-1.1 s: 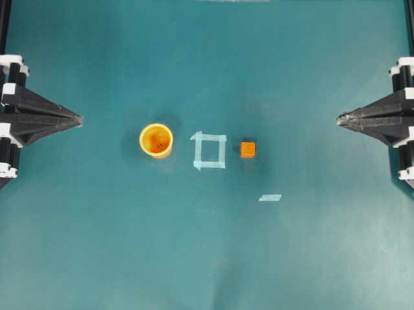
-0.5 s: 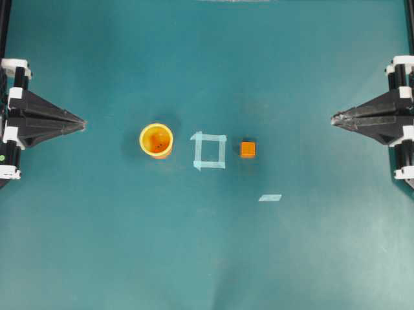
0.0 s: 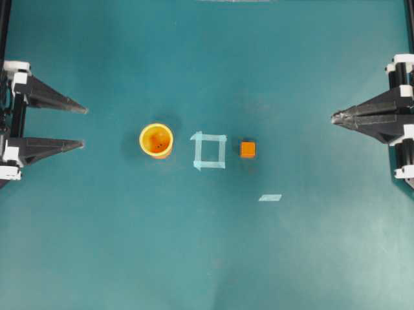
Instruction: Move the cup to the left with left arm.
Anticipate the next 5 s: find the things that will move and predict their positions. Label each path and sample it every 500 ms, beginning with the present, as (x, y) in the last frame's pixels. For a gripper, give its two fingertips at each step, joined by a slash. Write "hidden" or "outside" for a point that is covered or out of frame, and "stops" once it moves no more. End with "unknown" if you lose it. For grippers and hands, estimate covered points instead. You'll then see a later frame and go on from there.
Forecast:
orange cup: (156, 141) (156, 141) (156, 141) (156, 141) (156, 141) (156, 141) (156, 141) (150, 139) (131, 139) (106, 138) (74, 136)
robot's left gripper: (84, 101)/(80, 143) (104, 102)/(102, 151) (119, 114)/(119, 157) (143, 117)/(144, 158) (162, 123)/(162, 165) (176, 126)/(176, 164) (175, 129)/(176, 161) (171, 127)/(171, 160) (158, 124)/(158, 158) (130, 124)/(129, 158) (94, 121)/(93, 157)

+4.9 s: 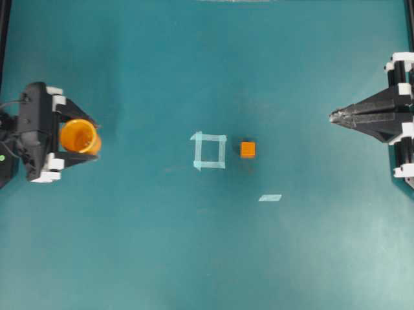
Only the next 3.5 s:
orange cup: (80, 137) (60, 134) (50, 133) (50, 134) (50, 135) (55, 145) (59, 150) (56, 149)
robot's left gripper: (103, 123)/(103, 157) (75, 116)/(74, 153) (74, 117)/(73, 153) (73, 119)/(72, 155) (73, 119)/(72, 155) (80, 130)/(77, 165) (85, 138)/(80, 173) (81, 136)/(77, 171)
robot's right gripper: (340, 125)/(339, 108) (337, 126)/(335, 110) (336, 126)/(335, 109) (335, 127)/(333, 110) (332, 128)/(331, 111) stops

